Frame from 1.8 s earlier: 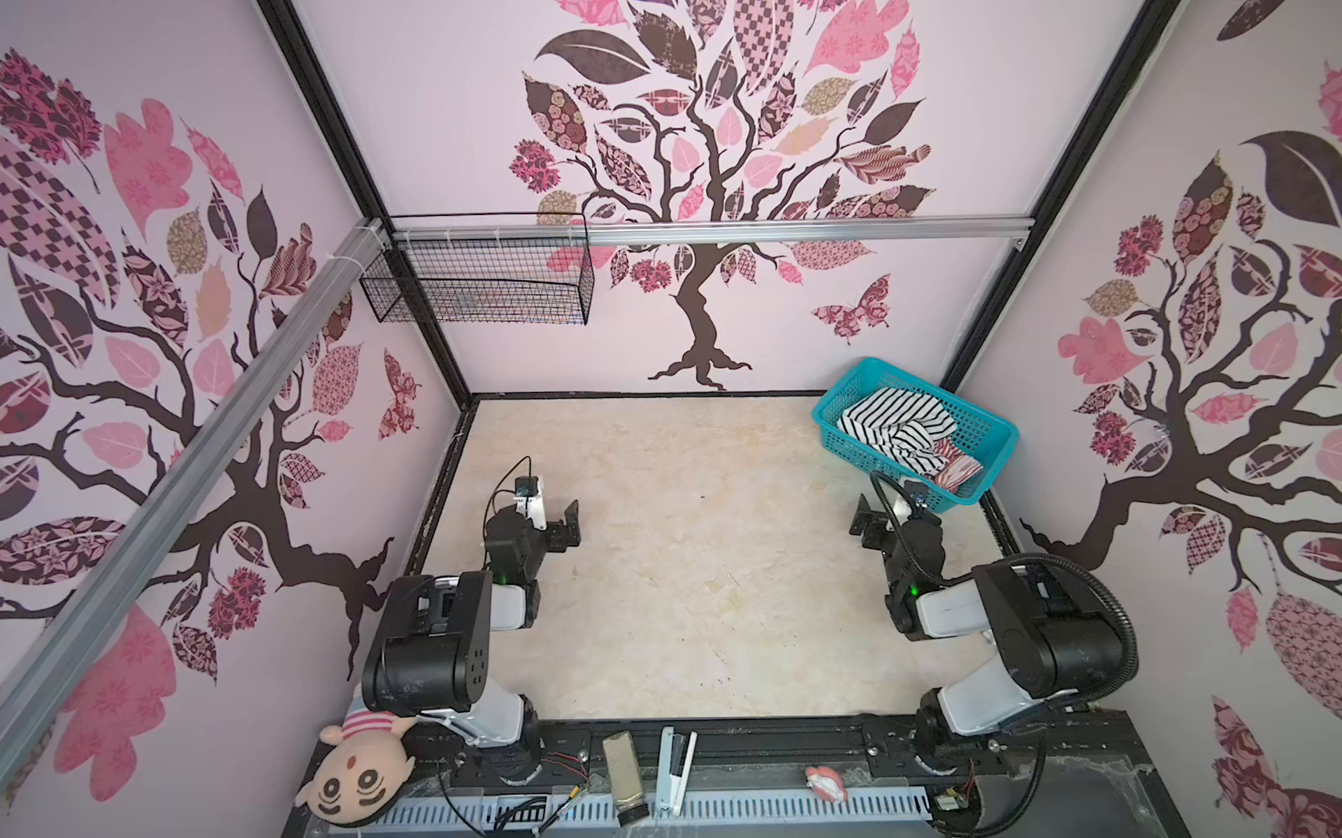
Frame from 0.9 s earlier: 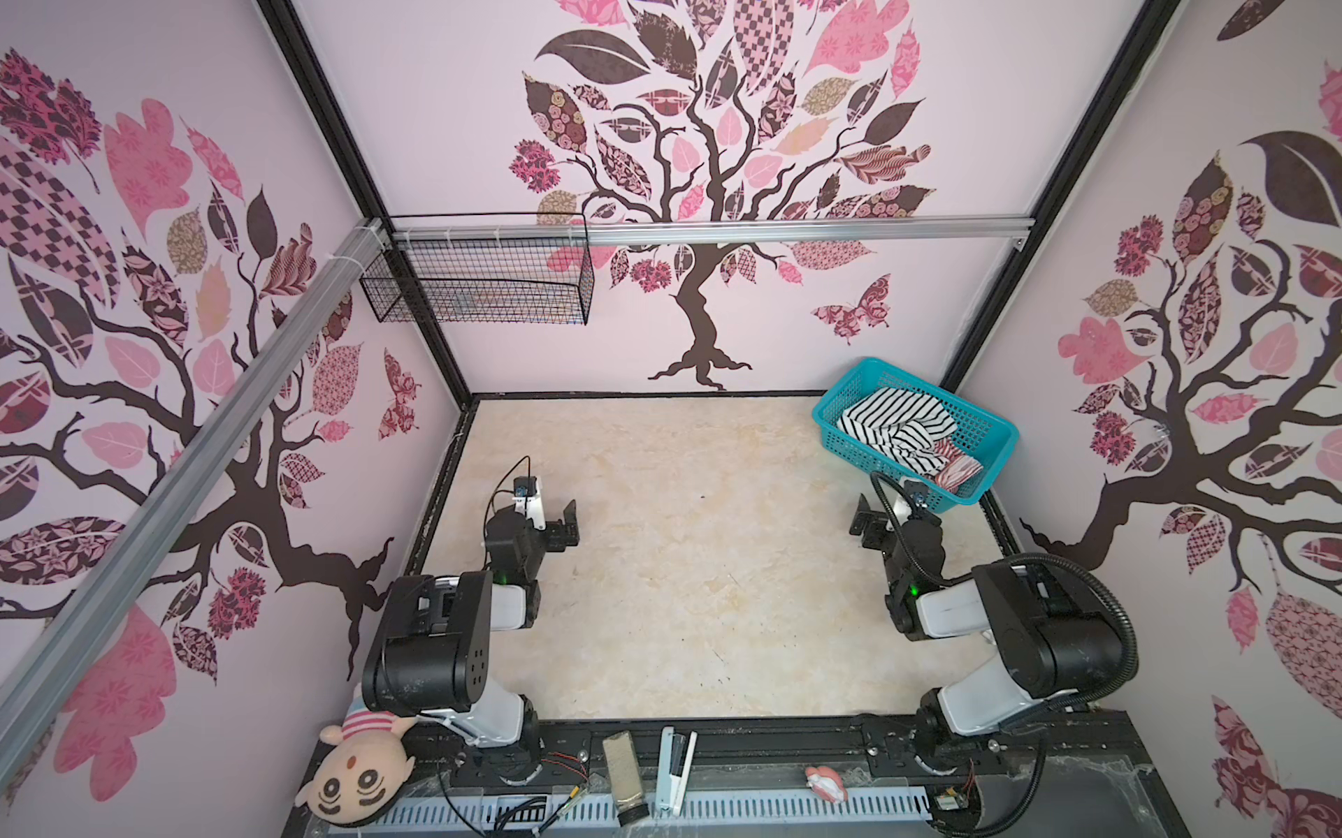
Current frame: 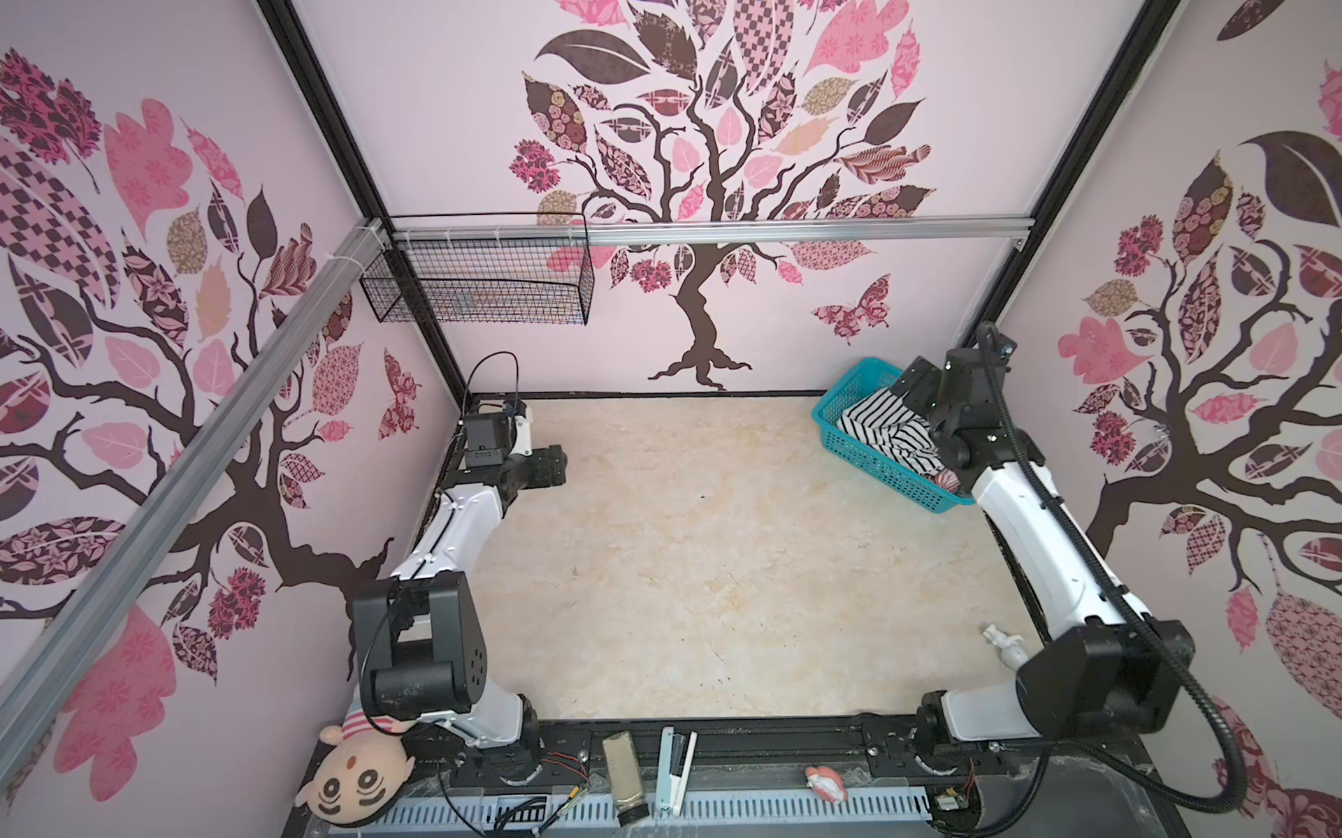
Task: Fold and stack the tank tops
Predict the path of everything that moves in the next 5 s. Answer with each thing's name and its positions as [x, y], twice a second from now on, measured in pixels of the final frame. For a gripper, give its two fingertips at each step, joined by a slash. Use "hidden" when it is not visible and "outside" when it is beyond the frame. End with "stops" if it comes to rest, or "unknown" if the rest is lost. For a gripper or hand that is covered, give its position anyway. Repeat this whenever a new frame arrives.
black-and-white striped tank top: [895, 427] [895, 427] [895, 427] [895, 427] [899, 421] [853, 406] [705, 499] [686, 535] [691, 542] [675, 532] [675, 532]
left gripper: [554, 463]/[562, 448] [585, 521]/[592, 508] [593, 542]/[599, 530] [593, 545]/[600, 532] [592, 541]/[598, 528] [591, 534]/[598, 521] [591, 532]/[599, 520] [608, 547]/[620, 534] [619, 535]/[632, 524] [606, 461]/[617, 455] [659, 566]/[676, 555]
right gripper: [891, 388]/[918, 360] [914, 402]/[934, 416] [924, 404]/[942, 427] [928, 414]/[937, 426] [900, 375]/[905, 382] [855, 295]/[859, 304] [761, 363]/[765, 372] [768, 428]/[771, 437] [777, 462]/[780, 472] [738, 461]/[742, 469] [762, 480]/[766, 488]

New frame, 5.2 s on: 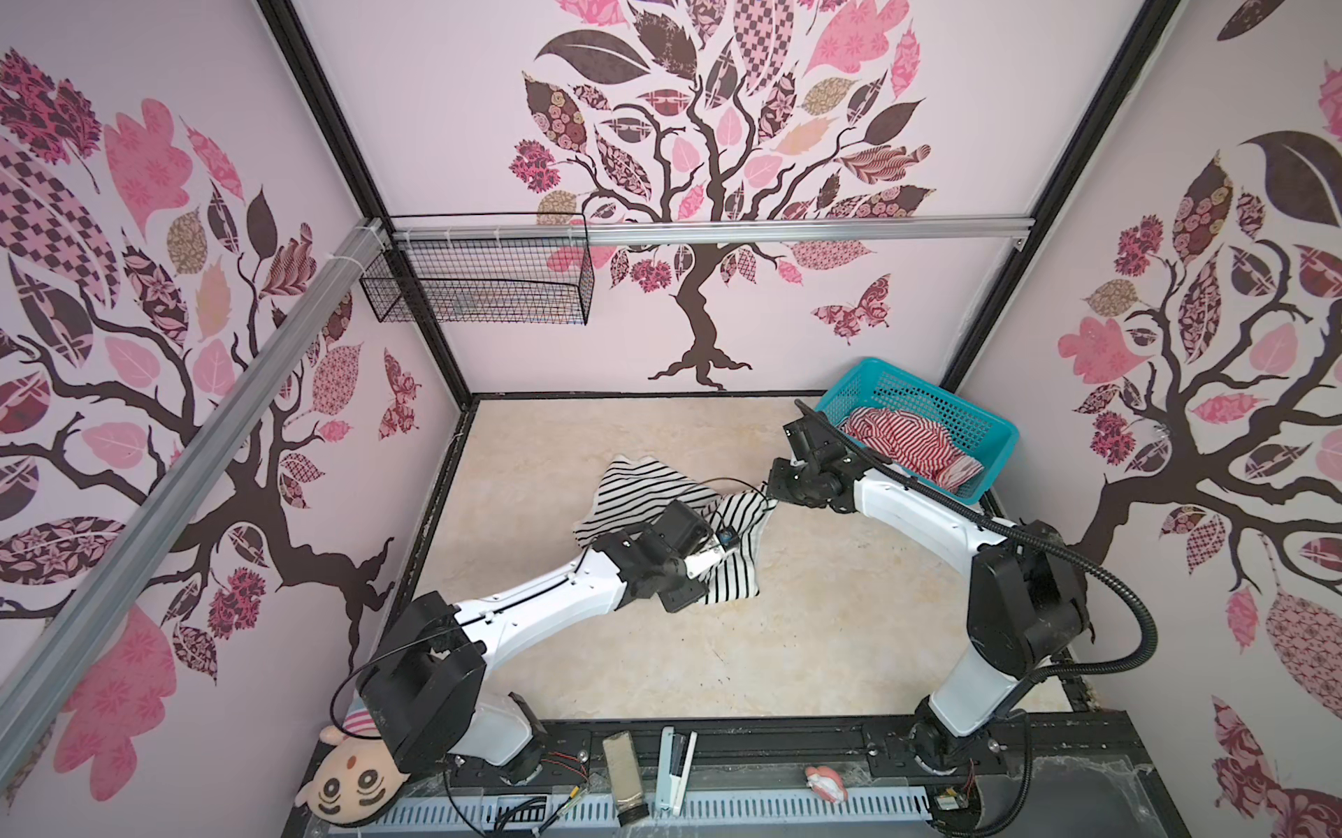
left gripper: [684, 605]/[702, 595] [713, 620]/[732, 612] [653, 569]/[667, 556] [627, 522]/[637, 509] [623, 509]/[633, 499] [675, 551]/[690, 536] [688, 548]/[703, 536] [694, 540]/[709, 528] [693, 538]/[708, 526] [674, 544]/[688, 532] [607, 577]/[616, 566]
right gripper: [765, 488]/[770, 497] [770, 494]/[774, 503] [777, 497]/[780, 506] [767, 503]/[772, 511] [747, 471]/[751, 480] [742, 461]/[749, 471] [762, 474]/[768, 484] [768, 478]/[774, 491] [774, 489]/[780, 502] [772, 493]/[776, 507] [764, 496]/[769, 509]

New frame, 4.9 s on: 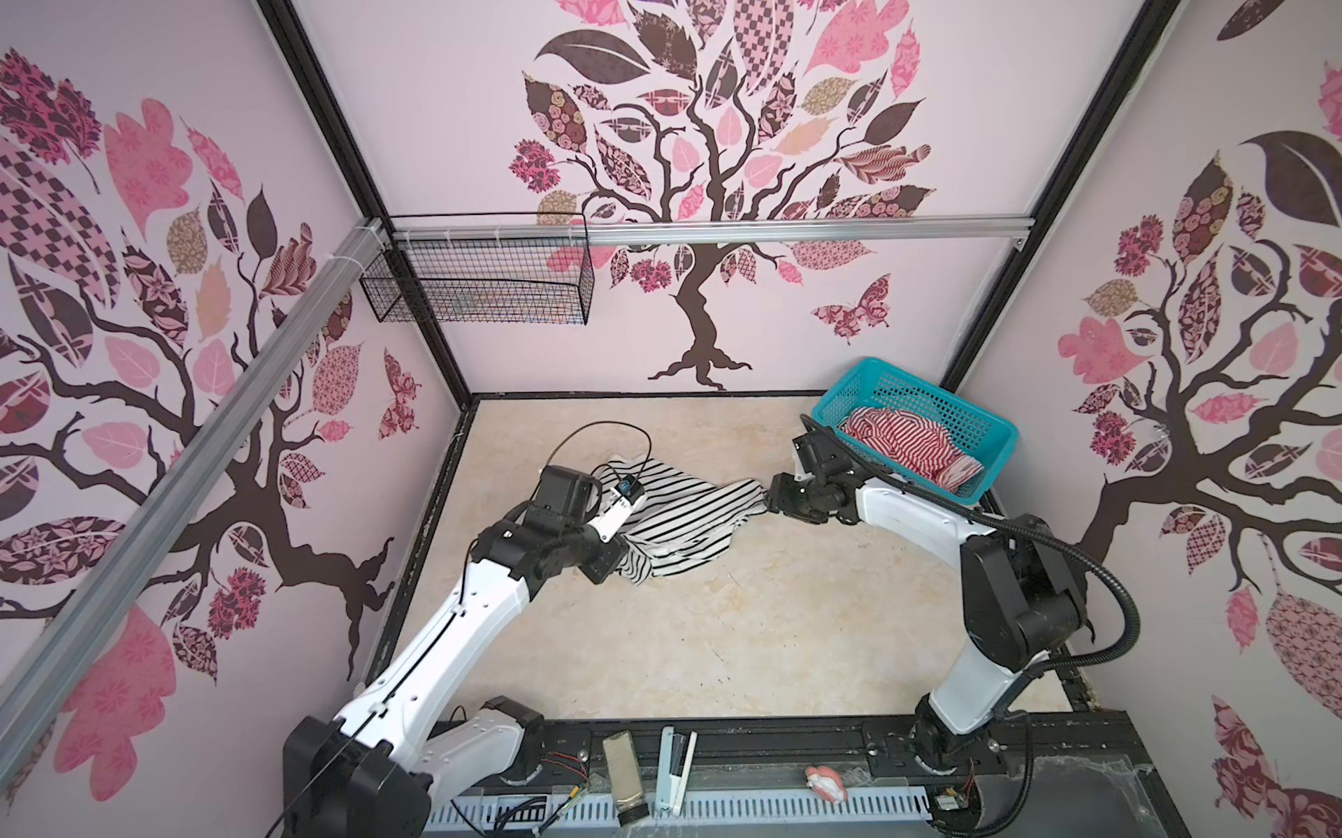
black-and-white striped tank top: [673, 517] [658, 534] [656, 536] [656, 536] [656, 536] [656, 535] [656, 534] [676, 455] [681, 453] [681, 496] [681, 400]
left gripper: [612, 568]/[621, 557] [587, 614]/[595, 603] [589, 614]/[598, 603] [587, 612]/[595, 601] [586, 610]/[594, 600] [584, 609]/[592, 598] [585, 601]/[593, 591] [549, 437]/[555, 428] [483, 370]/[489, 361] [522, 361]/[527, 354] [575, 283]/[579, 277]
right gripper: [765, 494]/[770, 507] [759, 503]/[767, 515] [761, 526]/[767, 536] [765, 528]/[772, 538] [764, 529]/[769, 538] [762, 529]/[767, 538] [763, 530]/[767, 536] [822, 404]/[824, 412] [887, 362]/[889, 370] [851, 360]/[853, 369] [791, 283]/[793, 291]

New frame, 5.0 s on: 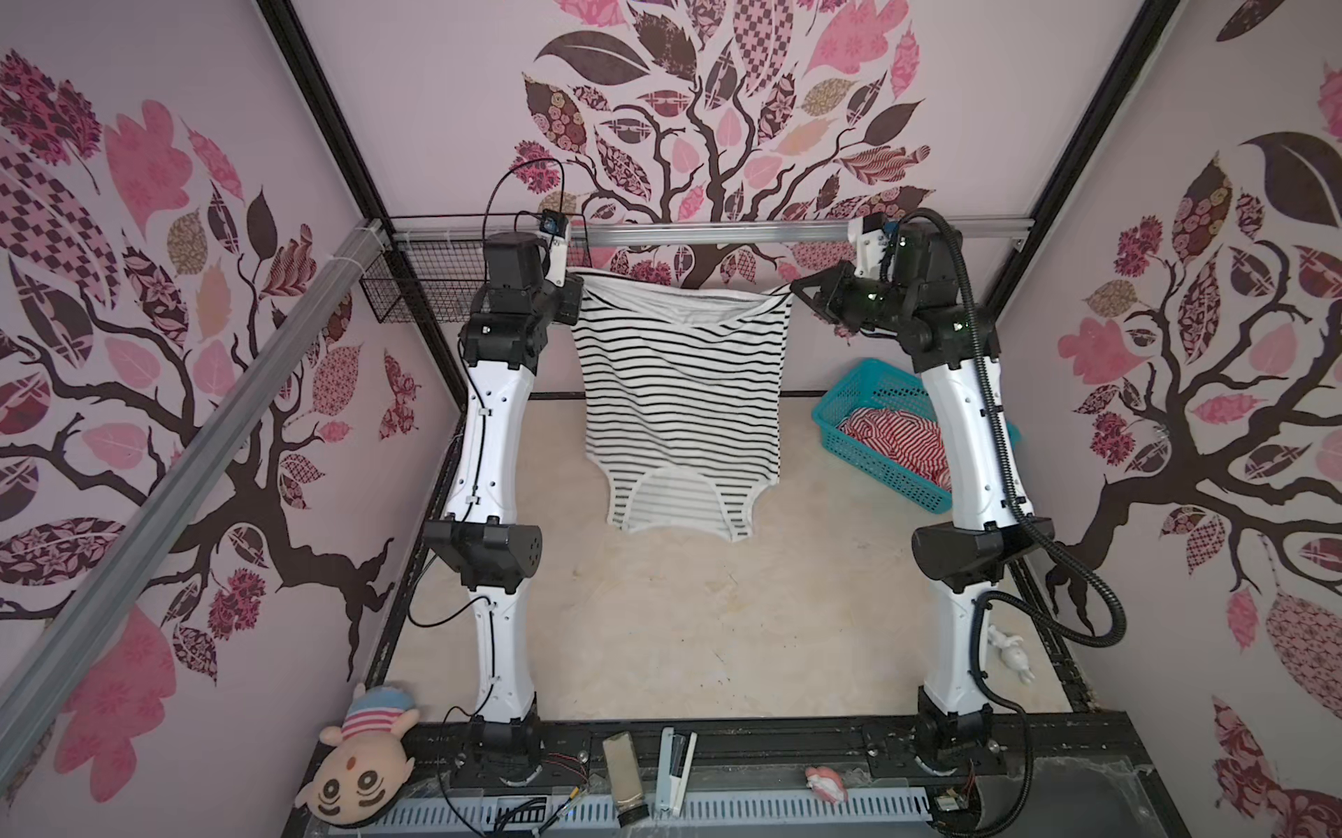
black-and-white striped tank top: [681, 400] [673, 411] [683, 475] [681, 514] [674, 528] stops
left gripper: [575, 283]/[579, 277] [578, 403]/[582, 397] [582, 545]/[588, 537] [575, 613]/[584, 601] [564, 631]/[576, 618] [570, 624]/[583, 612] [575, 631]/[585, 620] [569, 642]/[580, 632] [567, 648]/[578, 637] stops
right gripper: [791, 283]/[793, 291] [798, 391]/[800, 399] [801, 518]/[803, 525] [806, 558]/[815, 569] [799, 580]/[809, 592] [795, 601]/[803, 614] [782, 610]/[791, 622] [791, 615]/[797, 625] [791, 604]/[796, 613] [778, 570]/[782, 578] [785, 568]/[789, 576]

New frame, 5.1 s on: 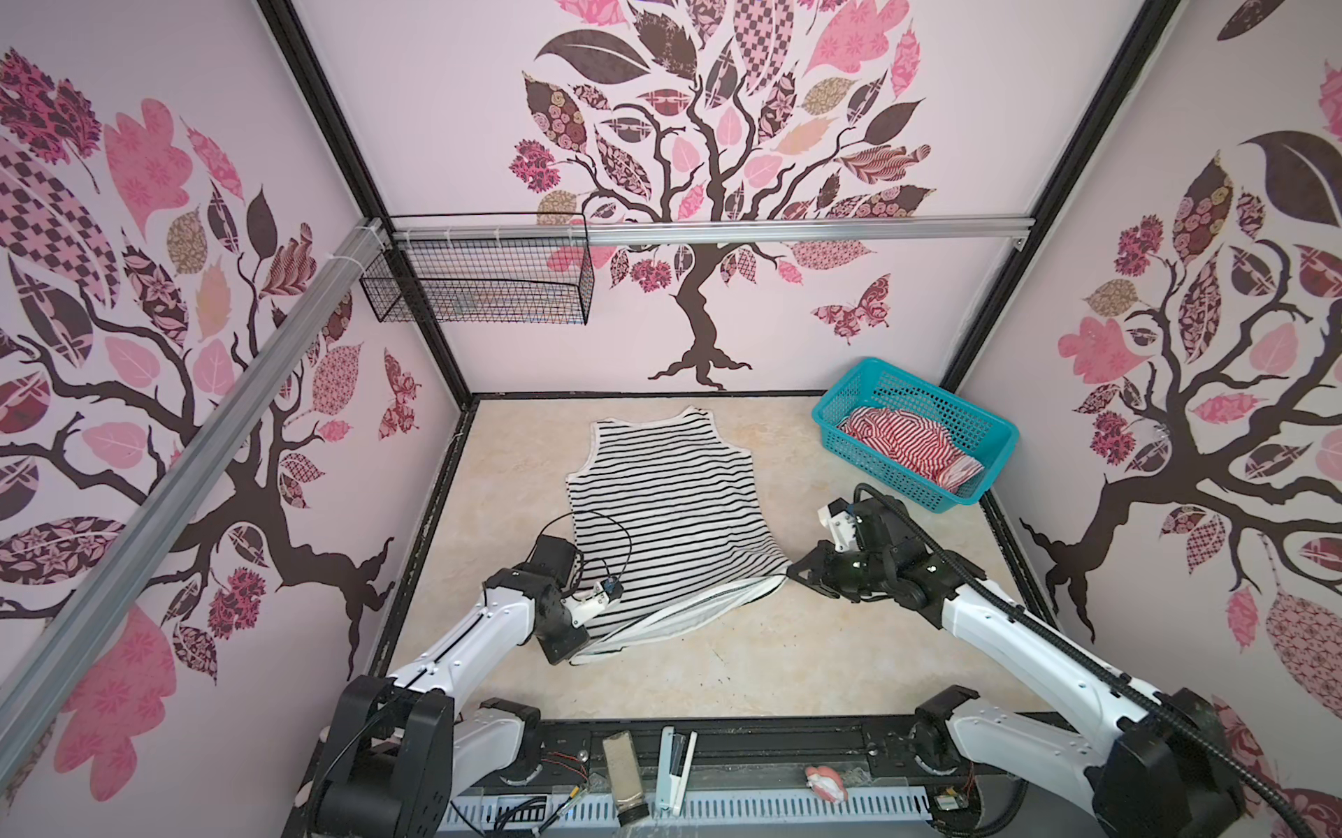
left gripper: [566, 658]/[581, 645] [565, 664]/[581, 653] [582, 657]/[600, 645] [628, 623]/[649, 612] [656, 634]/[677, 624] [662, 656]/[685, 647] [644, 586]/[665, 573] [632, 509]/[648, 497] [624, 486]/[639, 473] [621, 488]/[635, 476] [614, 496]/[629, 484]
right gripper: [786, 568]/[791, 576] [799, 607]/[804, 617] [786, 609]/[795, 621] [765, 601]/[776, 613] [751, 608]/[762, 620] [755, 623]/[766, 636] [754, 617]/[765, 631] [723, 607]/[734, 621] [673, 620]/[685, 632] [678, 642]/[688, 652] [705, 632]/[716, 643]

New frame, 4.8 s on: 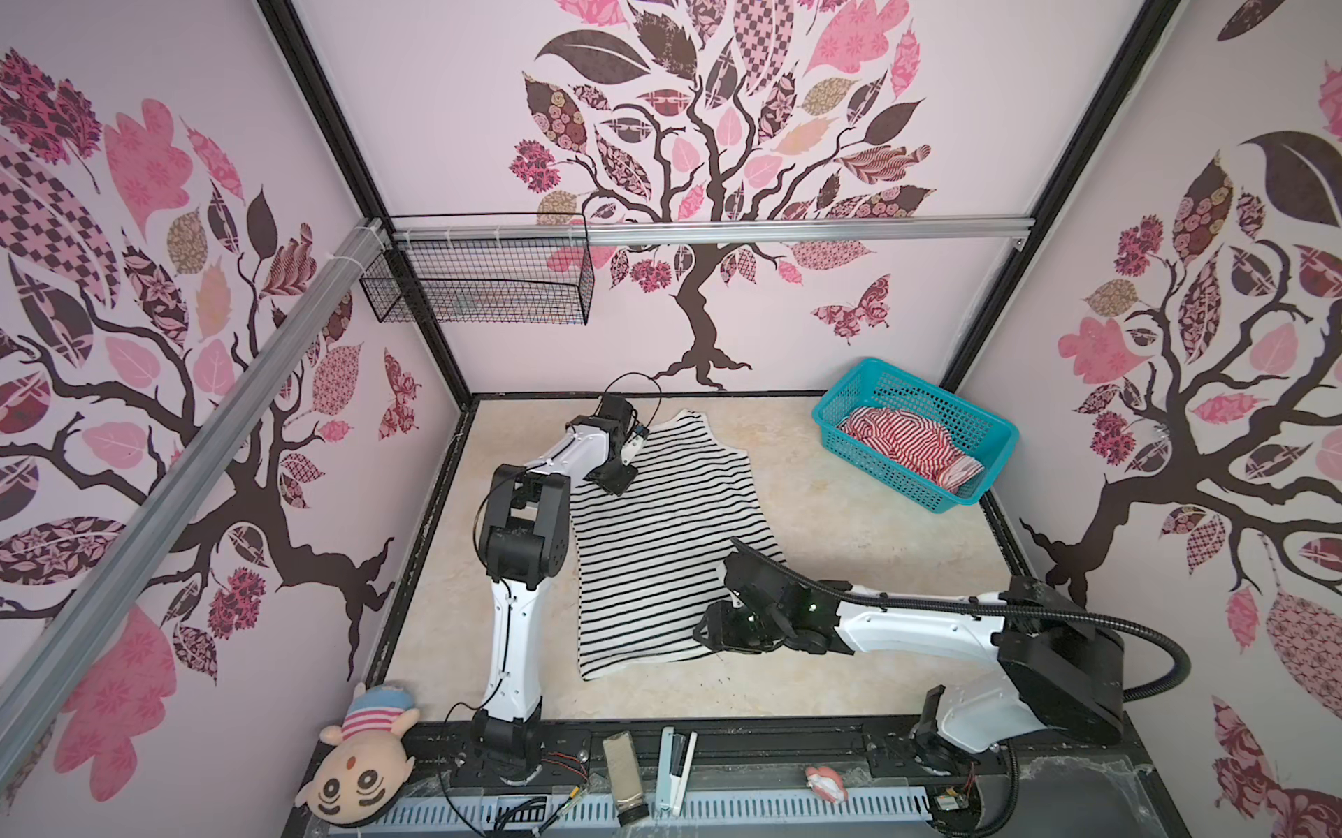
left gripper: [617, 492]/[631, 480] [610, 505]/[625, 492] [598, 539]/[614, 527] [607, 496]/[623, 484] [626, 457]/[640, 444] [624, 456]/[639, 443] [597, 481]/[613, 469] [585, 497]/[600, 484] [585, 536]/[600, 523] [585, 592]/[600, 577] [590, 625]/[608, 610]
right gripper: [696, 635]/[707, 645] [723, 626]/[734, 639] [752, 563]/[762, 574] [737, 550]/[749, 561] [713, 585]/[725, 598] [709, 608]/[722, 621] [736, 601]/[747, 613] [744, 598]/[755, 610] [748, 598]/[759, 611] [758, 597]/[768, 610] [781, 614]/[789, 628]

